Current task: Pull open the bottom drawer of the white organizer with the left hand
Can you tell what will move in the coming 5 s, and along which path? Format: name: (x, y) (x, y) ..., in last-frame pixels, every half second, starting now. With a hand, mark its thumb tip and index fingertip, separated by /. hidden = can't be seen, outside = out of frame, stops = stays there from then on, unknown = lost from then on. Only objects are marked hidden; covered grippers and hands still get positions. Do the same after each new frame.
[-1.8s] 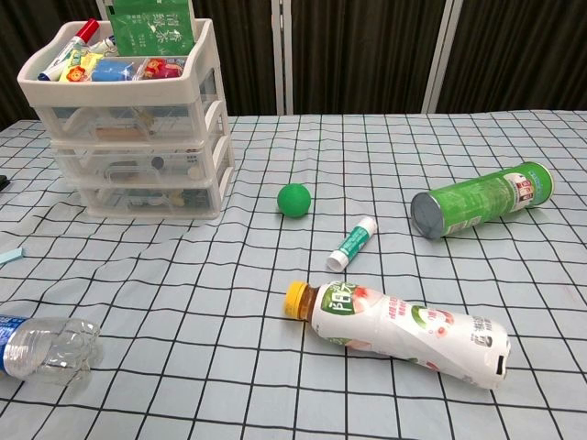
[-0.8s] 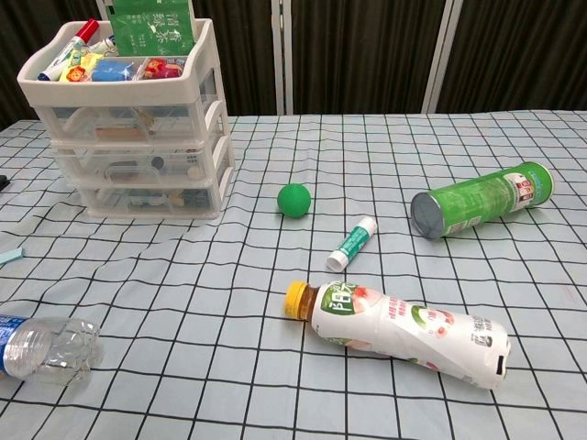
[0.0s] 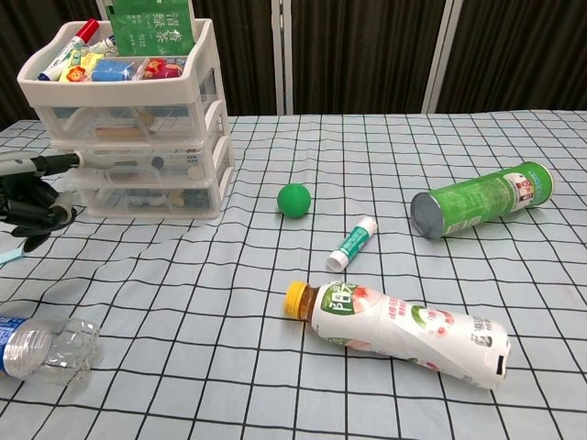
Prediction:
left robot hand: (68, 193)/(114, 164) (89, 205)/(130, 175) (105, 211)/(144, 182) (116, 205)/(152, 181) (127, 197)/(157, 177) (137, 199)/(163, 177) (137, 206)/(167, 184) (127, 208)/(172, 201) (87, 180)/(133, 158) (52, 161)/(99, 139) (36, 160)/(82, 153)

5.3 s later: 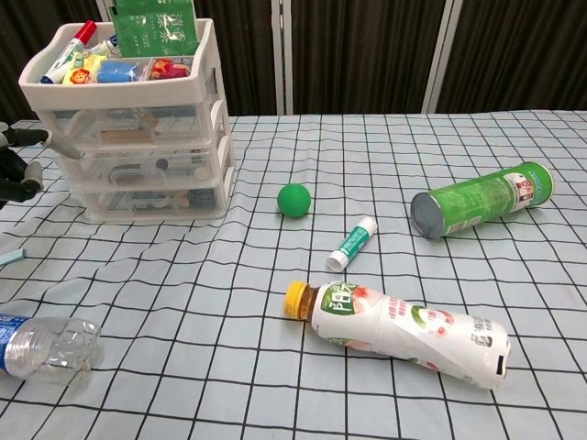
clear plastic drawer: (139, 165) (139, 165) (133, 178) (131, 181) (129, 191) (127, 195) (123, 202) (123, 206) stops
small dark bead: (161, 164) (161, 164) (154, 181) (155, 185) (155, 197) (151, 203) (148, 213) (144, 217) stops
left robot hand: (36, 162)/(80, 157) (42, 162)/(84, 157) (41, 167)/(74, 189) (34, 159)/(68, 187) (35, 177)/(68, 205) (28, 180)/(62, 210) (23, 193)/(57, 224) (21, 201)/(57, 232) (16, 195)/(64, 209) (12, 173)/(78, 166) (15, 151)/(94, 134)

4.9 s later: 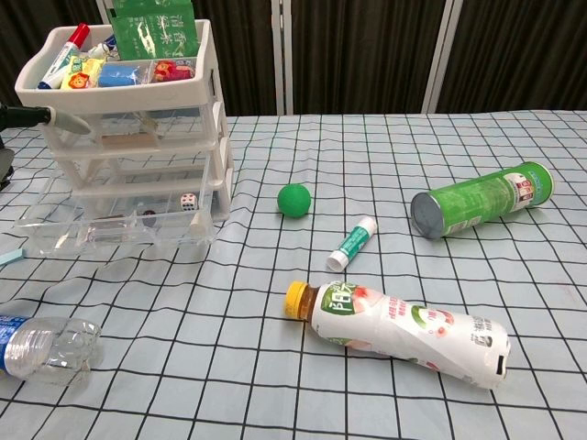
left robot hand: (11, 150)/(90, 131) (33, 152)/(109, 144) (85, 162)/(150, 157) (119, 126)/(154, 151) (76, 192)/(162, 138) (98, 184)/(127, 154) (106, 194)/(144, 166) (111, 200)/(141, 179) (118, 203)/(140, 187) (125, 213)/(145, 197) (132, 221)/(152, 207)

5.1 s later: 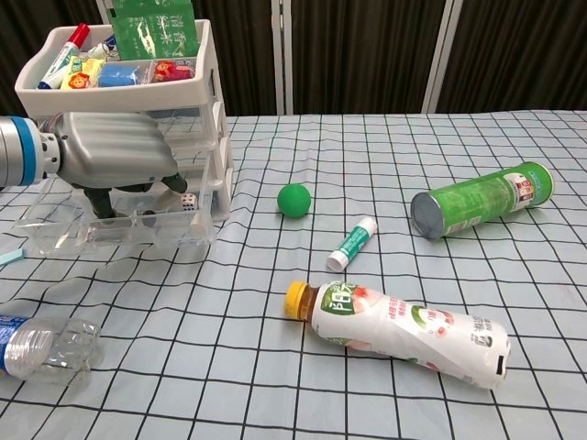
small dark bead: (149, 218) (149, 218) (149, 219) (147, 217) (141, 204) (105, 175) (31, 136) hidden hidden (60, 255) (63, 251)
left robot hand: (133, 223)/(153, 209) (137, 225)/(161, 214) (139, 226)/(156, 215) (141, 220)/(153, 213) (136, 205)/(146, 201) (100, 177)/(111, 173) (25, 139)/(37, 132) outside outside outside outside

